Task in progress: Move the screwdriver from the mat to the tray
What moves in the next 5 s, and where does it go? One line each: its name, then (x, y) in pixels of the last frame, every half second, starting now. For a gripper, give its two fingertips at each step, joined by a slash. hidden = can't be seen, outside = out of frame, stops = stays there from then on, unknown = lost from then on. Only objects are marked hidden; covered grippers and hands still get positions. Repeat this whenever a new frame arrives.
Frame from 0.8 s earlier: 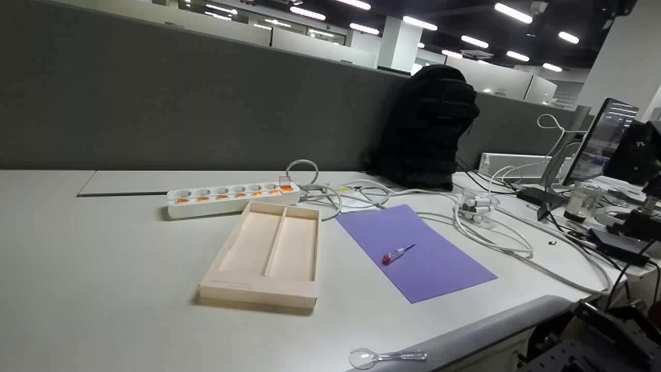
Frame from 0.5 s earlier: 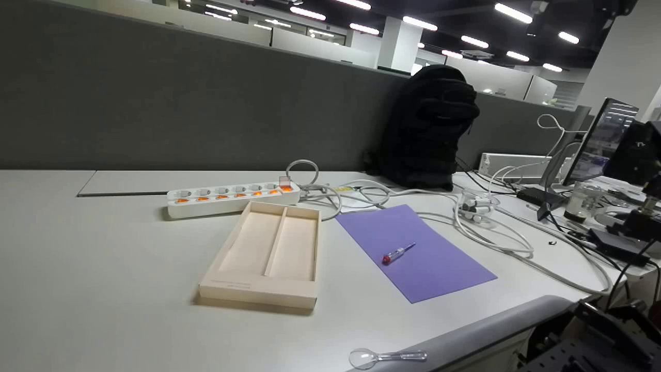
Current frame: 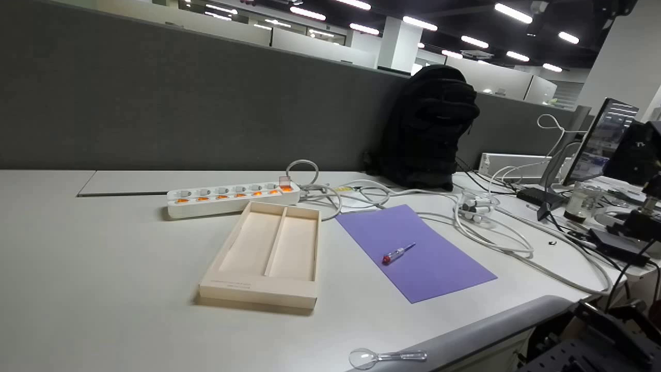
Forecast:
gripper: (579, 44)/(534, 33) (564, 57)/(517, 48) (521, 111)/(472, 100) (487, 151)/(440, 142) (471, 183)/(427, 175) (470, 188)/(427, 179) (450, 202)/(412, 186) (423, 241)/(389, 220) (414, 251)/(381, 231) (411, 262)/(385, 247) (403, 259)/(394, 253)

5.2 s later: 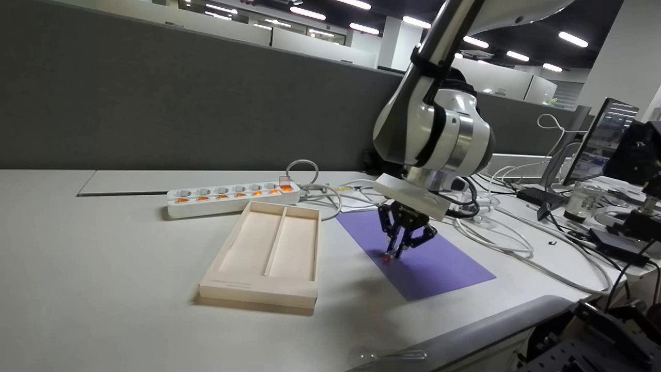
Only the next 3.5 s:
small clear screwdriver with red cap: (393, 249) (370, 234) (332, 212) (317, 204) (311, 215) (306, 222) (303, 224) (301, 226)
gripper: (398, 255)/(392, 251) (374, 238)/(367, 236) (335, 215)/(328, 213) (321, 208)/(314, 206) (315, 219)/(308, 217) (309, 225)/(301, 223) (317, 218)/(291, 211) (341, 194)/(305, 184)

